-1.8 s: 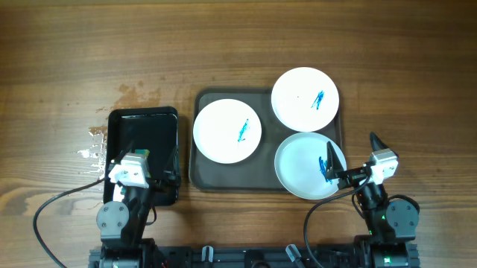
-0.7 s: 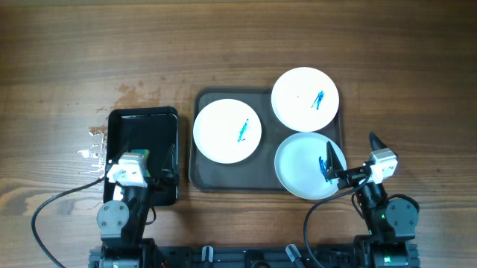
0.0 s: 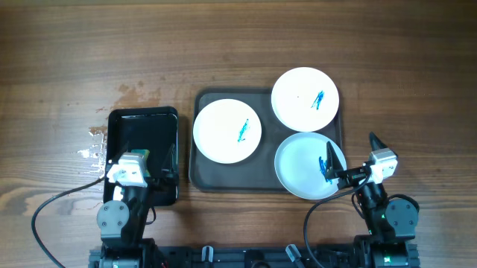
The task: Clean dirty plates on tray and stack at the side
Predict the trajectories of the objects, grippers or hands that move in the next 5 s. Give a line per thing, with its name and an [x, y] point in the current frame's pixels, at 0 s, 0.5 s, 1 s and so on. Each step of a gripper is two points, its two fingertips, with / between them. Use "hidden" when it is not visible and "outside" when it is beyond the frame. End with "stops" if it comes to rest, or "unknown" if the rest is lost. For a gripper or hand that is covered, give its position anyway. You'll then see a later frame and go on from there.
robot's left gripper: [131, 143]/[170, 145] [138, 151]/[173, 150] [135, 150]/[171, 141] [135, 164]/[172, 152] [149, 156]/[183, 144] [121, 170]/[149, 151] [123, 171]/[143, 157] [117, 173]/[148, 153] [117, 172]/[148, 151] [117, 172]/[148, 151] [120, 170]/[145, 153]
robot's right gripper: [329, 142]/[368, 133] [329, 142]/[368, 133] [329, 142]/[368, 133] [329, 142]/[368, 133] [329, 142]/[368, 133] [329, 142]/[368, 133] [329, 142]/[368, 133] [329, 142]/[368, 133] [329, 142]/[367, 133] [324, 131]/[359, 127] [320, 131]/[351, 144]

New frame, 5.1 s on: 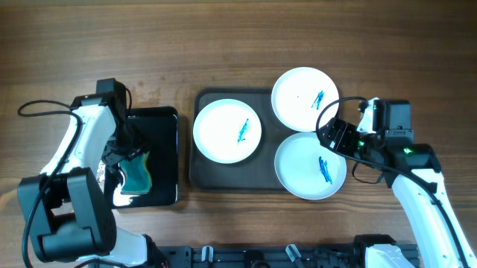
green and yellow sponge: [136, 173] [137, 179] [136, 165] [138, 151] [140, 144] [139, 144] [140, 144] [140, 142] [144, 139] [148, 138] [150, 138]
robot's left gripper: [121, 169]/[144, 154] [124, 169]/[139, 161] [132, 145]/[132, 145] [131, 148]/[149, 139] [131, 145]/[145, 139] [123, 150]/[139, 142] [134, 149]/[142, 145] [140, 145]/[140, 145] [145, 139]/[145, 139] [152, 134]/[152, 134] [141, 135]/[142, 135]
robot's right gripper: [320, 132]/[350, 145] [313, 138]/[342, 150] [310, 138]/[338, 150] [310, 140]/[338, 151] [309, 143]/[338, 153] [309, 144]/[338, 155] [309, 145]/[338, 156] [309, 145]/[338, 155] [309, 142]/[338, 154] [311, 142]/[340, 154] [313, 145]/[343, 156]

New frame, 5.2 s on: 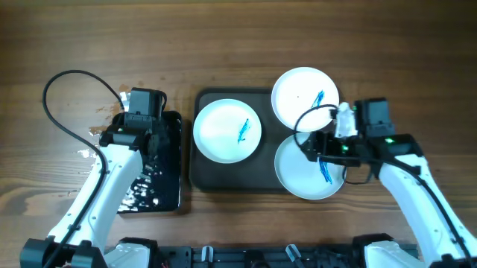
white plate with blue smear: [227, 131] [227, 131] [227, 131] [227, 131] [227, 132] [227, 134] [226, 136] [226, 137] [218, 122] [230, 117] [227, 138]
robot's left gripper: [145, 133]/[145, 132] [147, 130]/[147, 130] [149, 128]/[149, 128] [149, 128]/[149, 128] [150, 129]/[151, 129] [152, 131]/[152, 131] [152, 132]/[152, 132] [152, 132]/[152, 131] [152, 132]/[152, 131] [153, 127]/[153, 127] [153, 126]/[154, 126]
robot's right gripper: [303, 147]/[330, 151] [268, 146]/[295, 144] [263, 133]/[282, 130] [243, 125]/[256, 122] [231, 98]/[245, 93] [243, 98]/[255, 94] [237, 102]/[254, 97] [235, 111]/[246, 106] [245, 111]/[245, 111] [262, 113]/[262, 113] [260, 140]/[260, 140]

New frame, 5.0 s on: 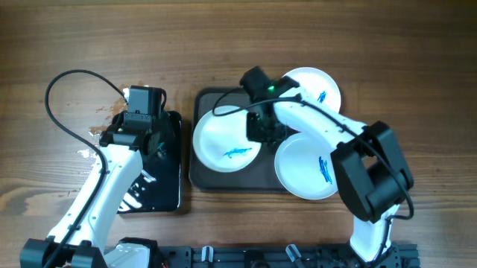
white plate with blue smear: [227, 138] [226, 146] [226, 146] [226, 146] [212, 140] [218, 124] [227, 118] [227, 118] [226, 122] [228, 123] [232, 121]
green and yellow sponge: [153, 138] [153, 138] [153, 138] [153, 138] [153, 138] [153, 138] [153, 138] [153, 138] [153, 138] [169, 129] [196, 115]
robot's left gripper: [153, 126]/[154, 126] [153, 126]/[154, 126] [153, 126]/[154, 126] [153, 127]/[154, 127] [153, 128]/[153, 128] [153, 128]/[153, 128] [153, 128]/[153, 128] [153, 128]/[153, 128] [153, 128]/[153, 128] [156, 128]/[156, 128] [183, 113]/[183, 113]
robot's right gripper: [260, 140]/[260, 140] [242, 138]/[264, 135] [222, 125]/[233, 100] [214, 129]/[224, 108] [218, 117]/[218, 115] [240, 106]/[240, 106] [252, 107]/[262, 98] [243, 106]/[260, 90] [250, 106]/[251, 106] [260, 110]/[260, 110] [265, 112]/[265, 112]

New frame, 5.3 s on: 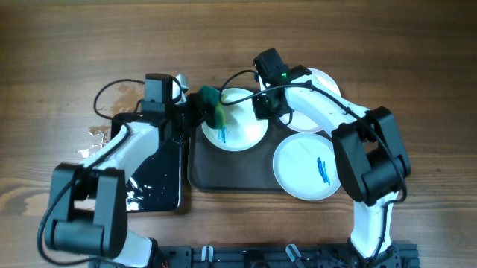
green and yellow sponge: [212, 106] [222, 119] [221, 125] [214, 123] [228, 124] [242, 125] [234, 119] [220, 110] [229, 111] [223, 109] [217, 107]
robot's left gripper: [213, 110]/[213, 110] [235, 129]/[235, 129] [215, 130]/[215, 130] [204, 126]/[204, 126] [226, 109]/[226, 109] [248, 126]/[248, 126] [220, 132]/[220, 132] [212, 113]/[213, 113] [255, 122]/[255, 122] [221, 111]/[221, 110] [213, 116]/[214, 116]

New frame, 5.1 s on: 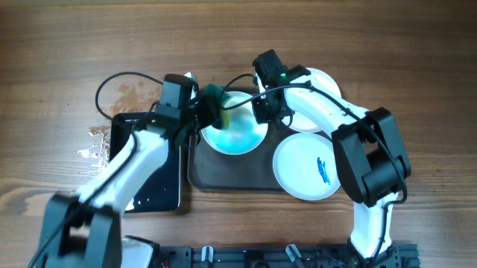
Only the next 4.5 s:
white plate with blue smear: [234, 123] [233, 116] [216, 112] [173, 113] [140, 105] [137, 109] [149, 97] [155, 98] [160, 122] [172, 119]
green and yellow sponge: [216, 106] [186, 125] hidden hidden [71, 179] [72, 178] stops
robot's left gripper: [216, 110]/[216, 110] [155, 130]/[155, 129] [97, 150]/[97, 150] [71, 164]/[71, 164] [55, 178]/[55, 178] [57, 177]/[57, 177] [60, 178]/[60, 178] stops
robot's right gripper: [265, 117]/[265, 117] [264, 114]/[264, 114] [247, 95]/[247, 95] [204, 78]/[205, 77] [161, 99]/[162, 98] [158, 81]/[158, 81] [158, 85]/[158, 85] [174, 84]/[174, 84] [180, 110]/[180, 110] [214, 87]/[215, 87]

